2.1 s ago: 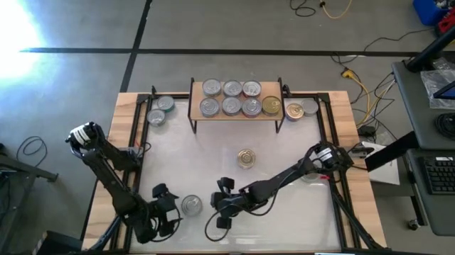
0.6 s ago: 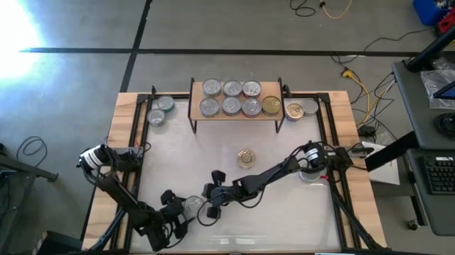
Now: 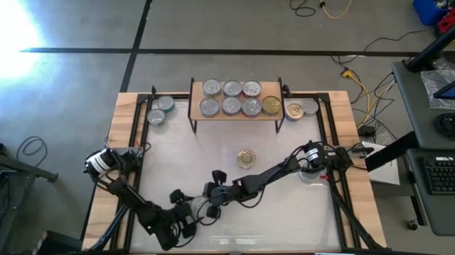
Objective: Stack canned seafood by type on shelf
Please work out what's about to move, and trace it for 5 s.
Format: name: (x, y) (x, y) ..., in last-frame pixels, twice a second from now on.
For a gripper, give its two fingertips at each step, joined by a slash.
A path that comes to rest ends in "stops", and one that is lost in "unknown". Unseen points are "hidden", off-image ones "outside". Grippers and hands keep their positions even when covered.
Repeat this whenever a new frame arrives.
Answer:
blue-label silver can: (200, 206) (200, 194) (200, 166) (200, 135) (215, 115) (214, 108) (208, 103) stops
robot's left gripper: (197, 198)/(204, 216) (195, 197)/(199, 213) (197, 168)/(197, 186) (199, 128)/(198, 145) (214, 108)/(213, 125) (212, 100)/(211, 116) (206, 96)/(205, 111) (205, 95)/(205, 112) (207, 96)/(207, 113) (209, 97)/(209, 112) (204, 95)/(204, 111)
robot's right gripper: (203, 196)/(203, 196) (207, 194)/(207, 194) (215, 174)/(215, 174) (229, 144)/(230, 144) (244, 118)/(244, 118) (255, 120)/(256, 119) (250, 123)/(250, 123) (225, 119)/(225, 118) (209, 101)/(209, 101) (201, 102)/(201, 102) (203, 104)/(203, 104)

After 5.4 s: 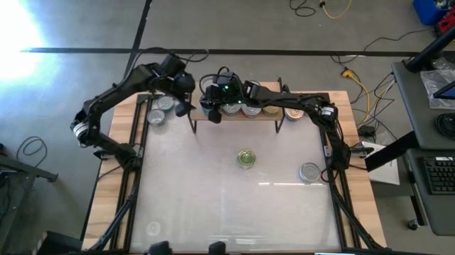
blue-label silver can: (166, 104) hidden hidden (166, 104) (166, 104) (166, 104) (166, 106) (173, 120) (180, 153) (185, 181) (187, 191)
robot's left gripper: (192, 92)/(195, 108) (163, 98)/(176, 108) (166, 101)/(174, 104) (166, 96)/(167, 96) (179, 88)/(179, 88) (169, 93)/(170, 93) (164, 104)/(165, 103) (171, 121)/(171, 121) (176, 150)/(177, 150) (185, 185)/(185, 185) (181, 211)/(181, 211)
robot's right gripper: (200, 102)/(200, 101) (207, 90)/(207, 90) (222, 96)/(222, 95) (224, 101)/(224, 101) (225, 102)/(225, 102) (225, 103)/(225, 102) (224, 102)/(224, 101) (223, 120)/(223, 120) (223, 152)/(223, 151) (233, 198)/(233, 198) (229, 213)/(229, 213)

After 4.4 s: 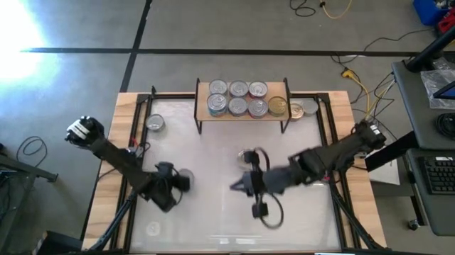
blue-label silver can: (184, 178) (186, 189) (187, 193) (187, 193) (187, 192) (186, 193) (186, 195) (187, 195) (190, 195) (192, 195) (195, 195)
robot's left gripper: (182, 178)/(183, 178) (190, 212)/(190, 212) (177, 215)/(177, 216) (177, 207)/(183, 213) (176, 196)/(185, 205) (174, 189)/(182, 199) (171, 201)/(177, 213) (175, 194)/(182, 207) (183, 190)/(192, 204) (187, 189)/(196, 204) (187, 190)/(195, 205)
robot's right gripper: (231, 188)/(231, 188) (230, 212)/(230, 212) (219, 210)/(219, 210) (200, 178)/(200, 178) (195, 180)/(195, 180) (194, 185)/(194, 185) (194, 186)/(195, 186) (196, 184)/(196, 184) (197, 185)/(197, 185) (199, 185)/(199, 184) (207, 185)/(207, 185)

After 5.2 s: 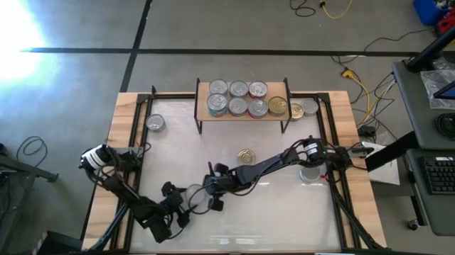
blue-label silver can: (196, 195) (197, 195) (197, 195) (198, 182) (204, 140) (208, 96) (213, 72) (217, 75) (217, 79) stops
robot's left gripper: (189, 189)/(197, 205) (194, 187)/(202, 203) (197, 184)/(205, 201) (196, 178)/(203, 196) (204, 134)/(210, 153) (206, 76)/(212, 94) (214, 64)/(217, 80) (216, 69)/(219, 83) (216, 76)/(218, 90) stops
robot's right gripper: (208, 189)/(208, 188) (206, 194)/(206, 194) (207, 195)/(207, 195) (215, 178)/(215, 178) (226, 148)/(226, 147) (233, 121)/(233, 121) (232, 91)/(232, 91) (223, 75)/(223, 75) (214, 75)/(214, 75) (213, 78)/(213, 78) (214, 79)/(214, 79)

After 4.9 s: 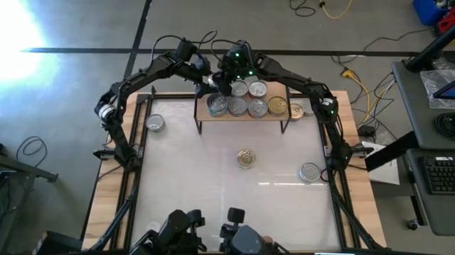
blue-label silver can: (218, 81) (218, 81) (218, 81) (217, 81) (217, 80) (217, 80) (217, 81) (217, 81) (218, 81) (227, 86) (239, 91)

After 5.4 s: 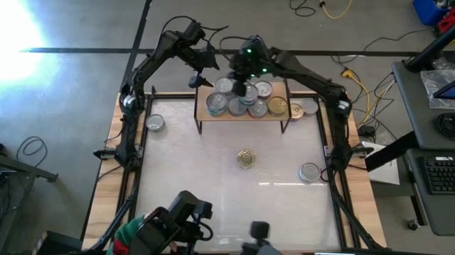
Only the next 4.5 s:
blue-label silver can: (248, 95) (248, 95) (247, 94) (246, 94) (243, 94) (239, 93) (233, 89) (230, 88) (225, 84) (223, 84)
robot's right gripper: (227, 77)/(227, 77) (247, 87)/(247, 87) (237, 88)/(237, 88) (246, 93)/(246, 93) (237, 91)/(237, 90) (239, 94)/(239, 94) (226, 86)/(226, 86) (235, 87)/(235, 87) (226, 87)/(226, 87) (224, 81)/(224, 81)

